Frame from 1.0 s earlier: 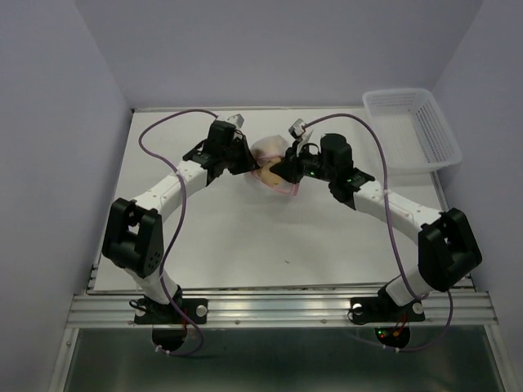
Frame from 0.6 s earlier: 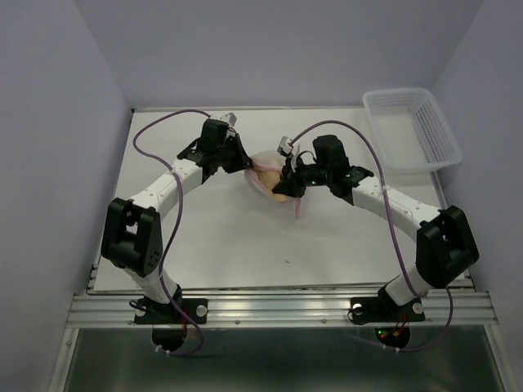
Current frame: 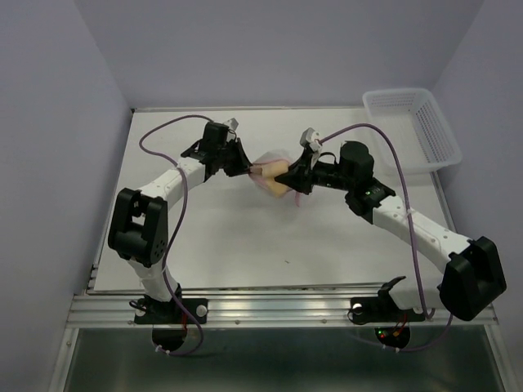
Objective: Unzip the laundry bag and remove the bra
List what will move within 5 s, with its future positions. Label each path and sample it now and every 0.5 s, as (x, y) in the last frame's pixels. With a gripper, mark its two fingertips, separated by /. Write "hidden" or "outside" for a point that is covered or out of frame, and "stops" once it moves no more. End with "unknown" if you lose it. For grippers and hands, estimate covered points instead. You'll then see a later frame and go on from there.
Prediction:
white mesh laundry bag with pink trim: (274, 174) (286, 185) (283, 182) (282, 183) (282, 183) (282, 183) (281, 183) (286, 173) (298, 160) (302, 156) (286, 161)
beige bra: (275, 176) (302, 128) (363, 106) (425, 116) (407, 135) stops
robot's left gripper: (254, 170)/(254, 170) (251, 173)/(251, 173) (249, 169)/(249, 169) (248, 169)/(248, 169) (248, 170)/(248, 170) (247, 169)/(247, 169) (248, 169)/(248, 169) (249, 170)/(249, 170) (249, 177)/(264, 171) (245, 173)/(264, 166) (218, 190)/(237, 179)
robot's right gripper: (273, 178)/(274, 176) (295, 136)/(297, 135) (371, 93)/(373, 94) (406, 106)/(428, 120) (364, 121)/(389, 132) (319, 179)/(338, 188) (315, 188)/(320, 191) (326, 166)/(326, 166) (344, 138)/(344, 139) (332, 130)/(334, 130) (288, 143)/(291, 141)

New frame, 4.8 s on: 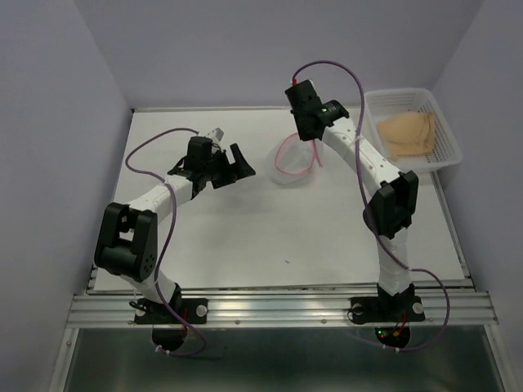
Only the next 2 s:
white mesh laundry bag with pink trim: (294, 158) (277, 164) stops
robot's left gripper: (235, 180)/(254, 172) (215, 191)/(234, 180) (215, 191)/(234, 180) (197, 178)/(215, 166) (169, 172)/(189, 156)
robot's right gripper: (312, 134)/(315, 133) (263, 161)/(276, 153) (243, 152)/(267, 137) (336, 139)/(363, 144) (360, 156)/(386, 166)

